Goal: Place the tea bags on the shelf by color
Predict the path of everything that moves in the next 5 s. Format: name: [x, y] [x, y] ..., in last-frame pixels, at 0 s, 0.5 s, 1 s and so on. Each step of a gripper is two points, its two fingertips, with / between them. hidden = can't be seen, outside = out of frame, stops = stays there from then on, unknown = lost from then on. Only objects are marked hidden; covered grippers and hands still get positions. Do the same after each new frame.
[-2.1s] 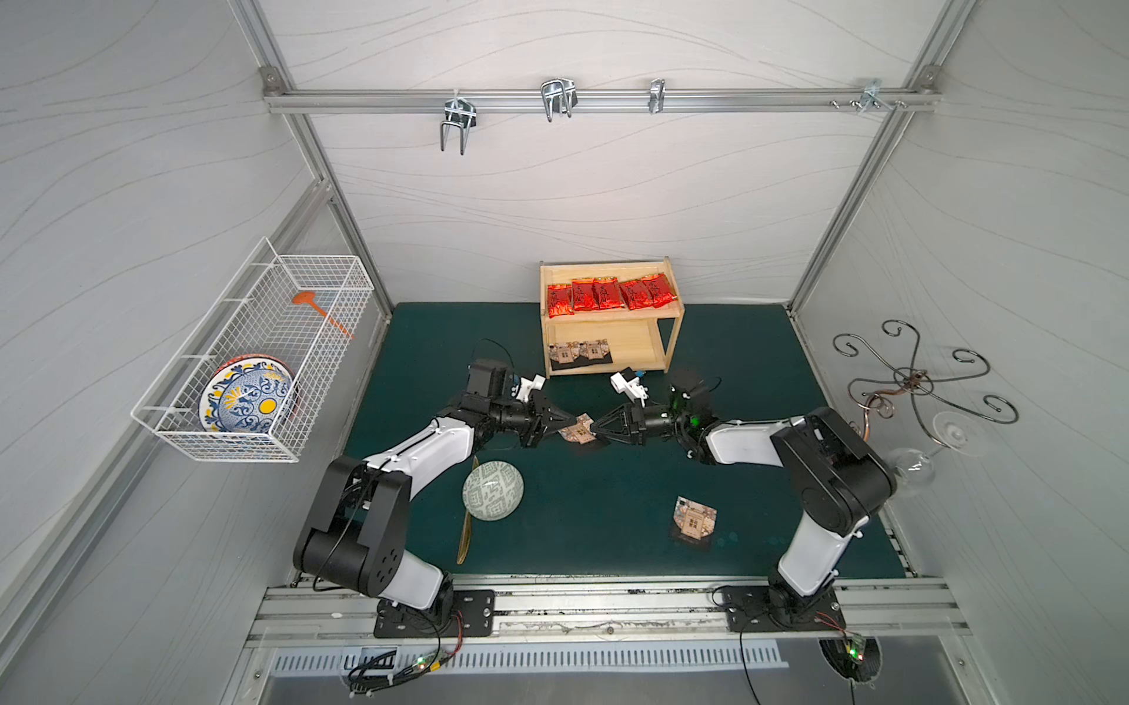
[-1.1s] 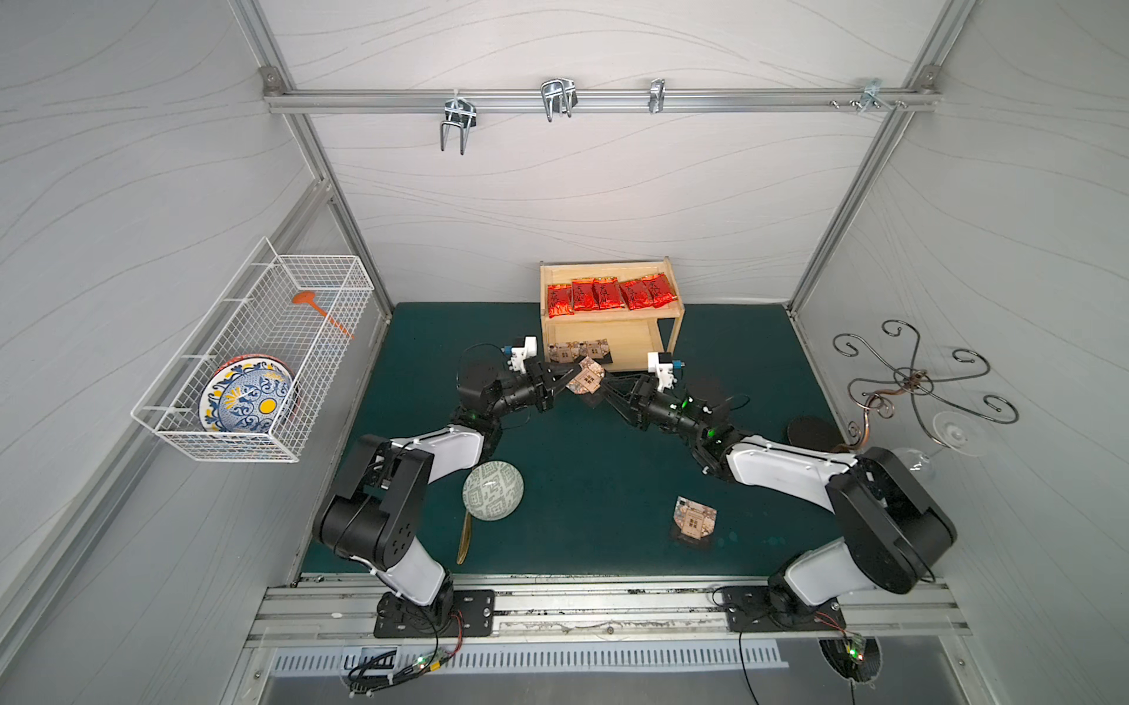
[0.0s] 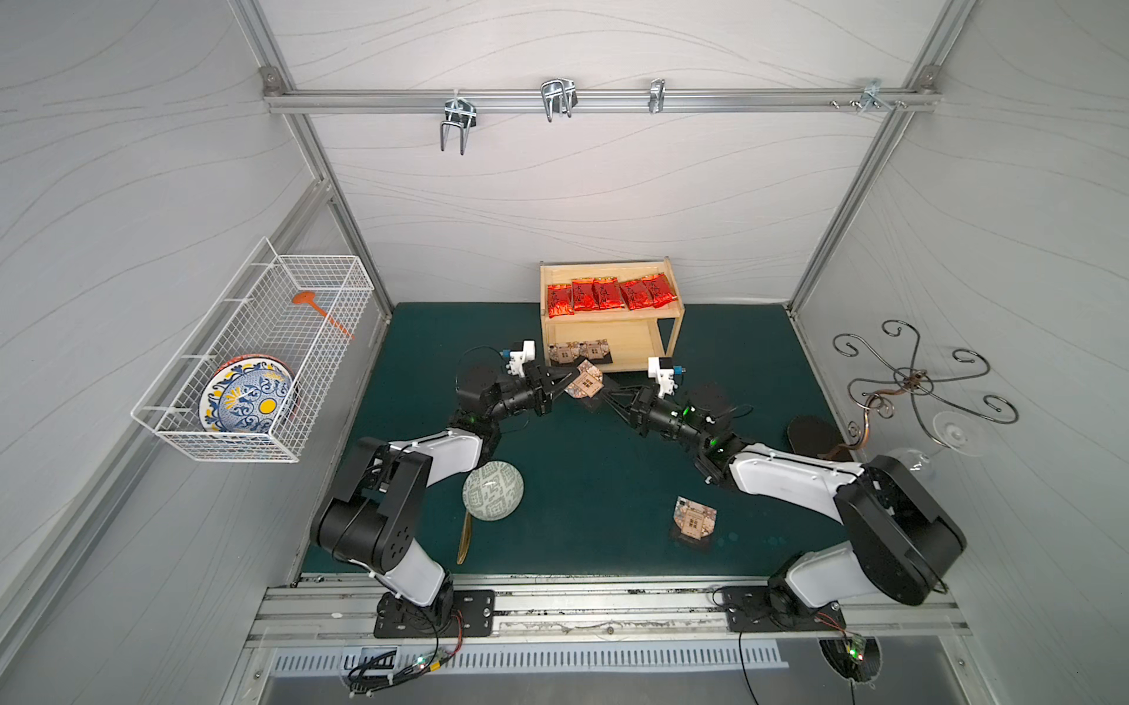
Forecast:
beige and black tea bag: [586, 384] [597, 368] [609, 351] [620, 341] stops
left gripper: [580, 374]/[579, 370] [568, 389]/[572, 379] [556, 405]/[564, 388] [546, 416]/[559, 395] [545, 416]/[558, 395] [545, 416]/[558, 395] [545, 417]/[558, 397] [542, 416]/[553, 396] [534, 412]/[543, 390] [547, 368]/[556, 358] [552, 373]/[561, 364]
right gripper: [600, 395]/[602, 390] [609, 381]/[612, 376] [619, 366]/[623, 361] [628, 357]/[632, 352] [633, 358]/[636, 353] [633, 356]/[636, 351] [632, 360]/[630, 347] [635, 363]/[630, 348] [642, 368]/[640, 358] [692, 293]/[679, 271] [684, 296]/[671, 279]

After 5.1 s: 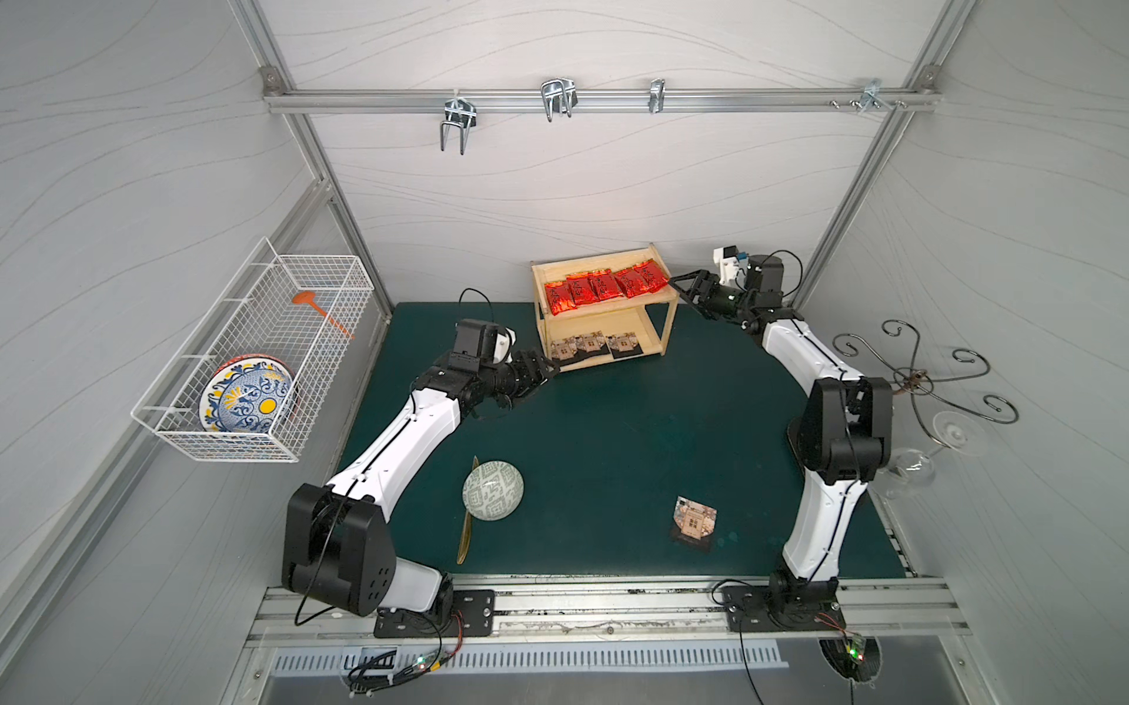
beige and black tea bag: [693, 522] [693, 522] [693, 522] [693, 522] [693, 522] [693, 522] [693, 522] [693, 522] [693, 522] [687, 518] [659, 498]
left gripper: [552, 374]/[561, 365] [550, 375]/[559, 367] [547, 384]/[557, 374] [540, 391]/[550, 379] [538, 393]/[549, 381] [537, 401]/[551, 386] [547, 417]/[560, 402] [564, 435]/[574, 423] [566, 436]/[576, 425] [565, 441]/[577, 430] [572, 460]/[589, 452]
right gripper: [681, 296]/[669, 280] [672, 300]/[663, 291] [685, 297]/[673, 282] [690, 287]/[672, 268] [674, 293]/[660, 277] [674, 327]/[663, 311] [677, 406]/[671, 384] [684, 507]/[683, 480] [691, 528]/[687, 508] [691, 525]/[685, 513] [664, 499]/[660, 494]

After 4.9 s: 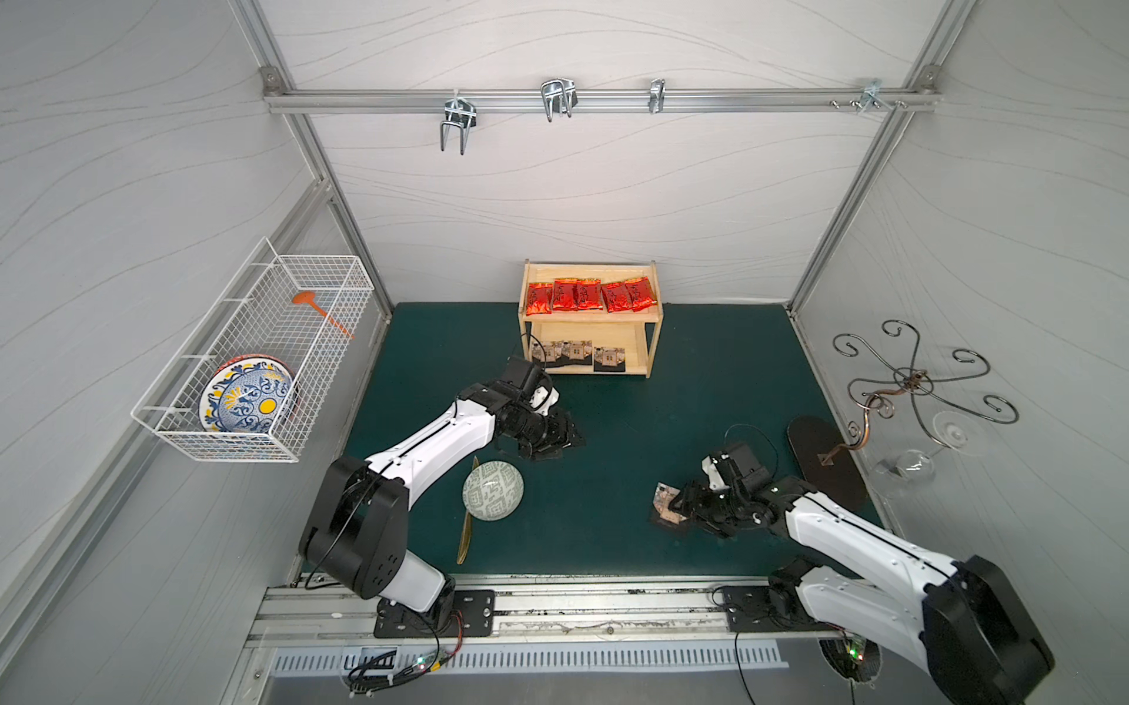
beige and black tea bag: [670, 508] [644, 485] [640, 480] [639, 479] [637, 474] [628, 449] [613, 442] [613, 426] [617, 390] [617, 372] [615, 374]
left gripper: [566, 453]/[582, 441] [588, 470]/[609, 466] [608, 475]/[628, 474] [611, 475]/[629, 473] [604, 472]/[623, 469] [594, 442]/[606, 431] [603, 430]/[606, 425] [601, 415]/[600, 411] [603, 380]/[601, 377] [603, 364]/[601, 360] [601, 367]/[599, 363]
right gripper: [676, 511]/[670, 504] [658, 481]/[654, 476] [658, 472]/[654, 467] [654, 471]/[651, 466] [646, 469]/[644, 464] [635, 443]/[633, 438] [618, 433]/[617, 428] [624, 426]/[621, 417] [639, 412]/[636, 393] [629, 391]/[631, 378] [626, 388]/[630, 381]

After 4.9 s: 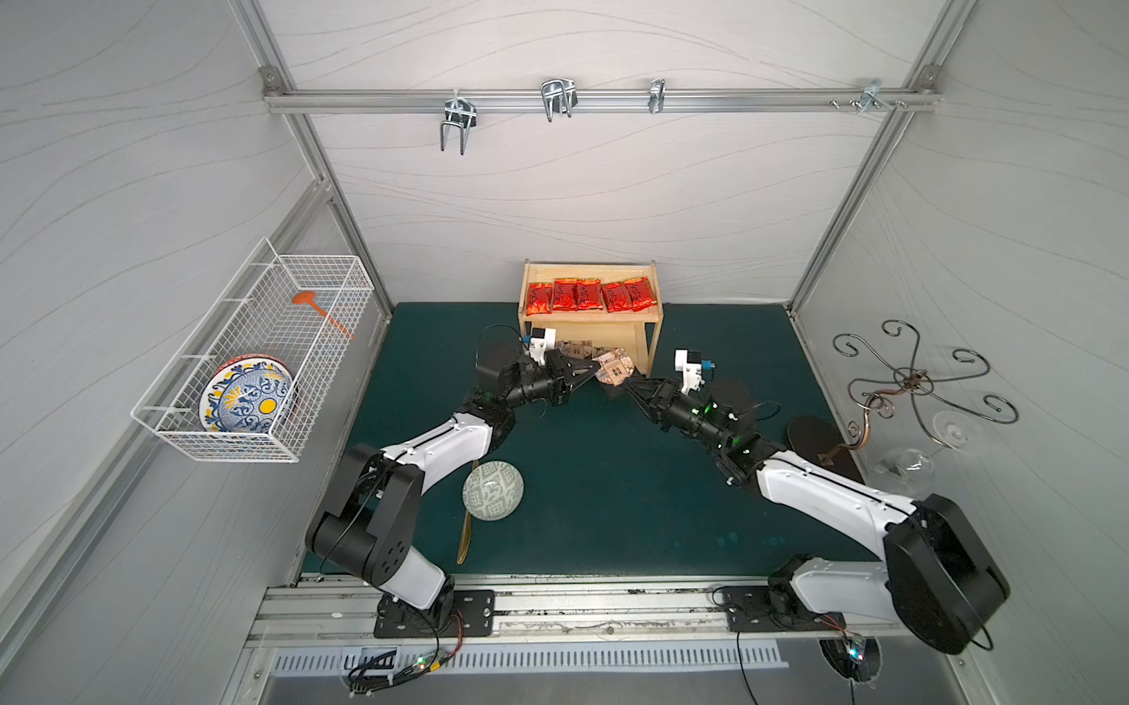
beige and black tea bag: [616, 374] [614, 374] [626, 377] [632, 360] [637, 344] [633, 343] [621, 349] [626, 352] stops
left gripper: [602, 367]/[600, 363] [600, 367]/[598, 363] [579, 391]/[593, 370] [570, 401]/[584, 382] [561, 411]/[575, 393] stops
right gripper: [626, 388]/[630, 381] [624, 388]/[628, 381] [637, 388]/[640, 382] [640, 373]/[644, 367] [644, 358]/[647, 352] [641, 354]/[644, 348] [626, 360]/[629, 355] [629, 363]/[632, 358] [630, 365]/[633, 358] [632, 367]/[633, 354] [636, 376]/[636, 358]

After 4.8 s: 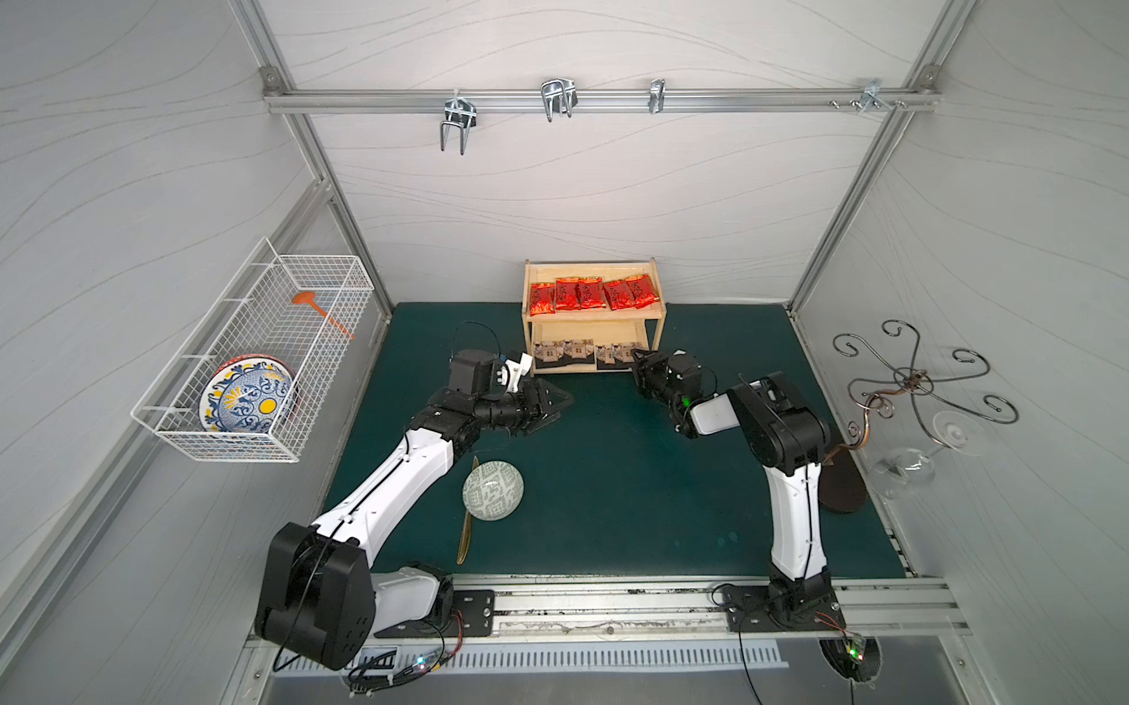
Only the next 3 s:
left gripper: [561, 414]/[575, 397] [548, 412]/[559, 393] [511, 409]/[504, 385] [482, 429]/[477, 406] [477, 435]/[472, 413] [482, 430]/[476, 409] [482, 424]/[475, 403]
right gripper: [633, 370]/[633, 352] [640, 386]/[638, 366] [653, 404]/[647, 380] [701, 414]/[699, 388] [717, 423]/[718, 399] stops

